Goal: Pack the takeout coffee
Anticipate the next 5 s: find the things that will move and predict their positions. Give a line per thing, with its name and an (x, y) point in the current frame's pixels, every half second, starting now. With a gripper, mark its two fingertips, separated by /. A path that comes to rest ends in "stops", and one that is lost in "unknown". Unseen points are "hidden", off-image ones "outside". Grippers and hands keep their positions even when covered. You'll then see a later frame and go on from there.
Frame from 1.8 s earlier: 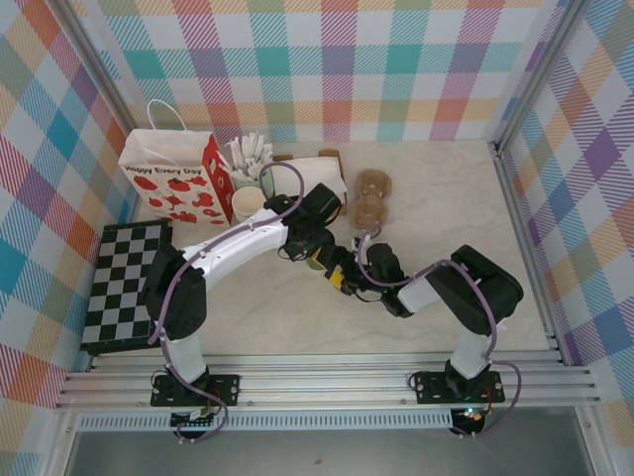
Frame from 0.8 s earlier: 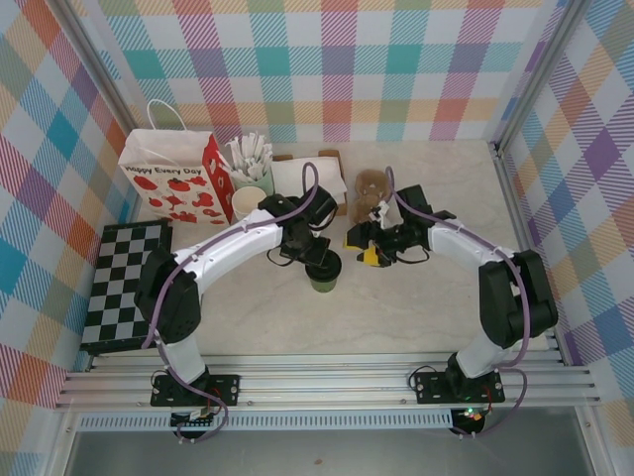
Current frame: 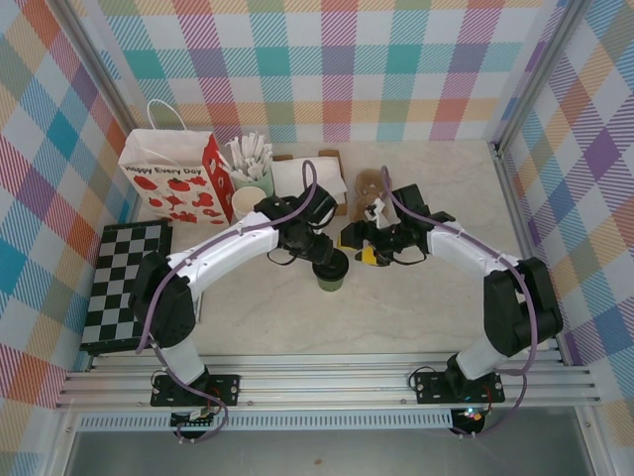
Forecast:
green paper coffee cup: (331, 273) (331, 273) (331, 273) (331, 273) (331, 273) (334, 274) (389, 239) (409, 202) (416, 186) stops
black cup lid: (330, 264) (330, 264) (330, 264) (330, 264) (330, 264) (334, 266) (390, 230) (411, 192) (418, 176) stops
robot's left gripper: (311, 252)/(324, 256) (265, 238)/(303, 235) (258, 274)/(290, 258) (267, 276)/(298, 261) (270, 278)/(301, 263) (271, 276)/(303, 261) (274, 261)/(305, 245) (289, 253)/(319, 239) (295, 242)/(324, 230) (287, 241)/(316, 229) (277, 244)/(305, 229)
robot's right gripper: (338, 246)/(355, 258) (333, 253)/(357, 267) (325, 259)/(355, 272) (319, 258)/(350, 271) (315, 259)/(347, 270) (321, 260)/(348, 268) (389, 219)/(414, 232) (411, 180)/(434, 195) (406, 168)/(429, 184) (404, 166)/(429, 183) (410, 162)/(439, 180)

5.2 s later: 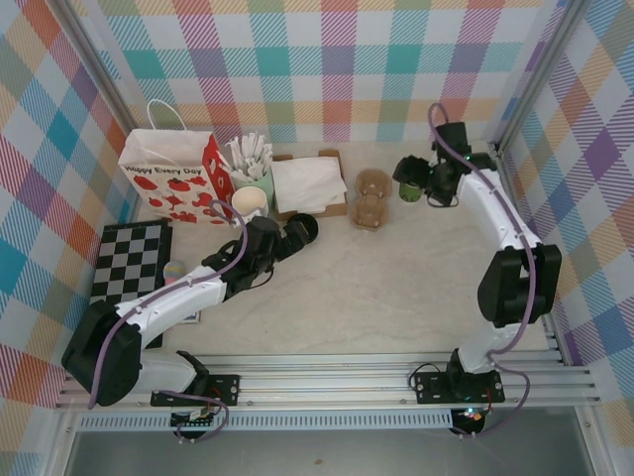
brown pulp cup carrier: (371, 199) (371, 199) (372, 203) (374, 225) (383, 251) stops
red and white paper bag: (179, 177) (179, 177) (179, 177) (179, 177) (179, 177) (179, 177) (179, 177) (179, 177) (163, 165) (136, 147) (200, 224)
robot's left gripper: (271, 247)/(299, 231) (263, 249)/(289, 228) (266, 249)/(292, 229) (263, 247)/(291, 228) (220, 219)/(251, 199) (170, 180)/(198, 148) (184, 186)/(197, 153) (185, 179)/(188, 166) (173, 162)/(173, 162) (127, 159)/(127, 159) (165, 225)/(166, 225)
robot's right gripper: (399, 178)/(429, 192) (378, 215)/(397, 220) (380, 215)/(385, 217) (390, 240)/(392, 240) (398, 266)/(406, 267) (388, 222)/(423, 232) (381, 211)/(412, 226) (380, 212)/(411, 227) (381, 212)/(412, 227) (380, 210)/(413, 220) (377, 214)/(409, 223)

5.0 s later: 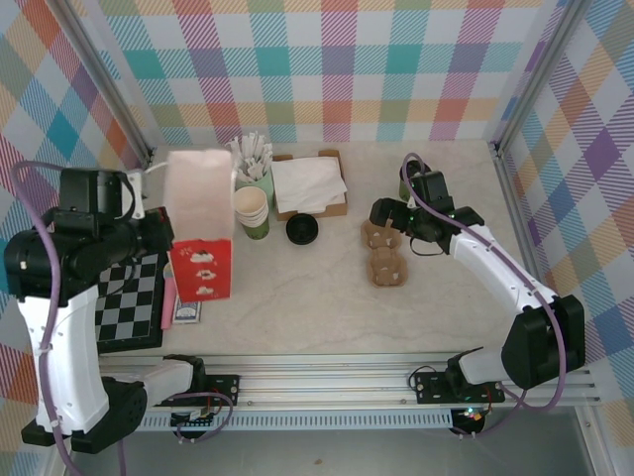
brown pulp cup carrier: (384, 252) (384, 252) (384, 252) (384, 252) (388, 255) (419, 261) (441, 237) (427, 179) (394, 163) (359, 183) (336, 204)
red and white paper bag: (200, 224) (276, 250) (314, 264) (320, 263) (331, 259) (341, 259) (335, 259) stops
robot's left gripper: (167, 226)/(167, 226) (232, 247)/(233, 247) (282, 245)/(283, 245) (280, 243)/(280, 244) (298, 241)/(298, 241) (306, 235)/(306, 235) (301, 232)/(304, 236) (287, 205)/(302, 220) (292, 191)/(310, 195) (298, 190)/(300, 190) (301, 183)/(301, 183)
robot's right gripper: (377, 214)/(409, 224) (384, 223)/(409, 247) (380, 240)/(390, 267) (378, 246)/(384, 267) (381, 252)/(385, 264) (415, 260)/(419, 270) (442, 234)/(448, 243) (426, 179)/(436, 183) (378, 152)/(385, 152) (343, 176)/(347, 176) (335, 215)/(339, 217)

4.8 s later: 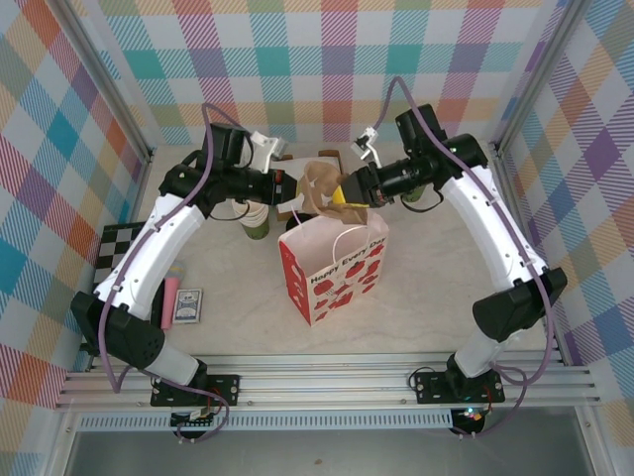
brown pulp cup carrier: (338, 194) (334, 219) (331, 233) (328, 242) (325, 245) (324, 244) (325, 244) (326, 244) (329, 247) stops
robot's left gripper: (299, 189)/(300, 189) (303, 180)/(304, 180) (301, 179)/(301, 179) (293, 172)/(293, 172) (296, 170)/(296, 170) (271, 175)/(301, 183) (304, 223)/(326, 256) (336, 244)/(341, 259) (340, 255)/(341, 259) (319, 222)/(335, 257) (243, 169)/(276, 170)
robot's right gripper: (335, 200)/(339, 202) (334, 227)/(340, 229) (332, 244)/(340, 243) (332, 248)/(341, 245) (329, 250)/(338, 247) (327, 248)/(336, 246) (324, 246)/(333, 245) (323, 246)/(332, 245) (326, 253)/(335, 251) (327, 261)/(336, 260) (324, 260)/(333, 258)

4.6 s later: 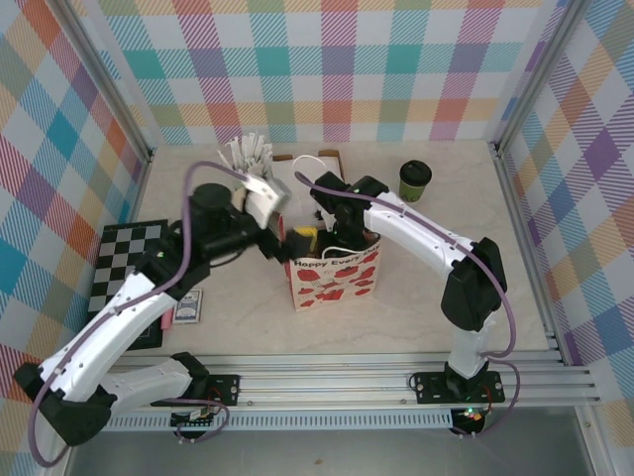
robot's left gripper: (287, 199)/(315, 230) (253, 170)/(283, 169) (293, 155)/(304, 155) (302, 161)/(309, 162) (303, 155)/(303, 155) (304, 154)/(306, 155) (274, 155)/(300, 164) (281, 189)/(308, 215) (330, 221)/(342, 259) (342, 239)/(344, 245) (336, 242)/(336, 243)

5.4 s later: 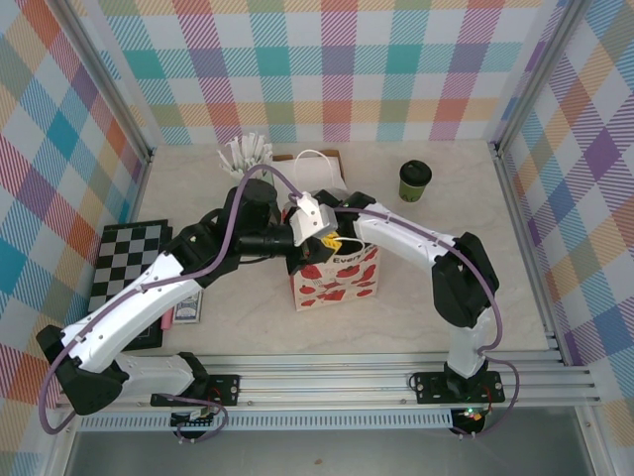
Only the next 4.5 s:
robot's left gripper: (339, 241)/(341, 246) (253, 163)/(289, 175) (287, 158)/(307, 161) (305, 160)/(305, 160) (303, 158)/(303, 158) (303, 159)/(303, 159) (304, 162)/(304, 162) stops
robot's right gripper: (330, 274)/(338, 271) (329, 275)/(337, 272) (328, 275)/(336, 272) (329, 277)/(337, 275) (328, 281)/(341, 277) (324, 269)/(339, 264) (335, 288)/(342, 286) (326, 284)/(339, 279) (336, 284)/(339, 283) (341, 287)/(341, 286)

